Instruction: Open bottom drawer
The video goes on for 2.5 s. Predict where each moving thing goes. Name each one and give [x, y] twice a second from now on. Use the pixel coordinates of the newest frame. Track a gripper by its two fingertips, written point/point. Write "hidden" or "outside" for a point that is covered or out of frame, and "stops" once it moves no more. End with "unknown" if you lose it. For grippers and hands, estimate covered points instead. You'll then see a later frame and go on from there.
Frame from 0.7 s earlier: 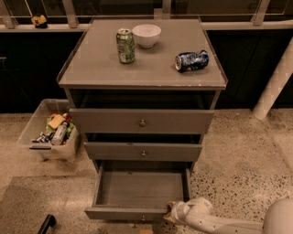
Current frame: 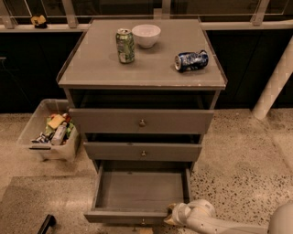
robot gripper: [168, 207]/[164, 220] [168, 210]/[164, 224] [169, 213]/[164, 227] [169, 213]/[164, 227] [171, 210]/[165, 227] [172, 207]/[166, 227]

